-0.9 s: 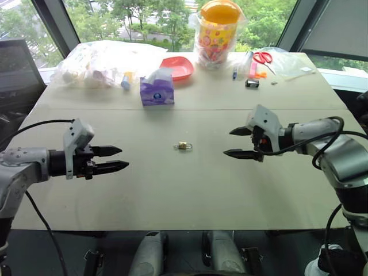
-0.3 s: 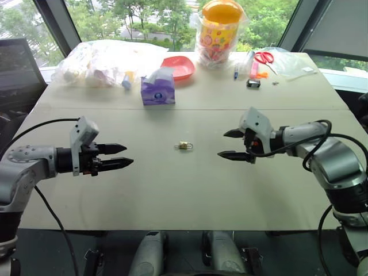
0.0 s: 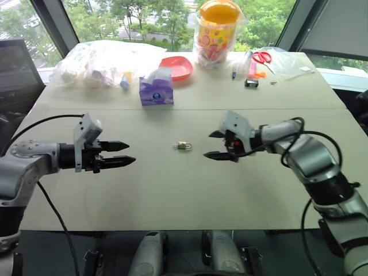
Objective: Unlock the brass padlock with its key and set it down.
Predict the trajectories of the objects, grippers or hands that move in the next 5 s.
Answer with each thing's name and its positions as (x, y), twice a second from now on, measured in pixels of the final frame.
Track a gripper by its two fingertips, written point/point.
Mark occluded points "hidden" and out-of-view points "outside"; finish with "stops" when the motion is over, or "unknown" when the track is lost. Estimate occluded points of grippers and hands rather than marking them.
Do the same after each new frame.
brass padlock: (185, 146) (185, 146) (182, 145) (183, 128) (183, 120) (184, 119) (183, 122) (184, 122) (183, 121) (183, 121) (188, 128)
small silver key: (177, 147) (177, 147) (173, 146) (173, 129) (173, 120) (174, 119) (173, 121) (173, 121) (173, 121) (173, 122) (177, 129)
left gripper: (129, 146)/(136, 159) (131, 151)/(137, 165) (135, 150)/(141, 164) (147, 129)/(153, 138) (165, 114)/(170, 121) (172, 118)/(175, 121) (173, 117)/(175, 121) (172, 120)/(174, 124) (173, 120)/(175, 124) (173, 121)/(174, 122) (177, 128)/(179, 131)
right gripper: (208, 136)/(203, 155) (184, 134)/(179, 151) (181, 139)/(176, 154) (178, 124)/(176, 133) (177, 116)/(176, 124) (178, 115)/(177, 123) (176, 118)/(175, 126) (177, 118)/(176, 125) (177, 117)/(175, 125) (177, 118)/(175, 125) (181, 125)/(180, 132)

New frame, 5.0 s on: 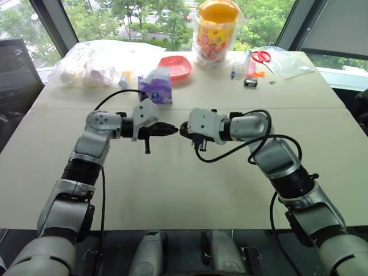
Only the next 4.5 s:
brass padlock: (188, 128) (185, 125) (183, 123) (180, 126) (180, 123) (183, 118) (182, 120) (181, 122) (192, 142) (188, 146)
small silver key: (177, 129) (175, 125) (173, 123) (170, 125) (170, 122) (173, 117) (172, 118) (171, 118) (184, 138) (180, 147)
left gripper: (177, 128)/(179, 131) (177, 122)/(179, 128) (177, 120)/(179, 126) (178, 123)/(179, 128) (178, 120)/(179, 124) (179, 115)/(181, 118) (179, 116)/(181, 119) (179, 117)/(181, 120) (190, 136)/(192, 139) (167, 136)/(175, 141)
right gripper: (181, 125)/(180, 132) (179, 121)/(178, 130) (178, 119)/(177, 129) (185, 114)/(181, 132) (189, 114)/(185, 129) (188, 118)/(186, 123) (200, 129)/(198, 133) (213, 140)/(210, 144) (219, 146)/(217, 151) (220, 150)/(218, 154)

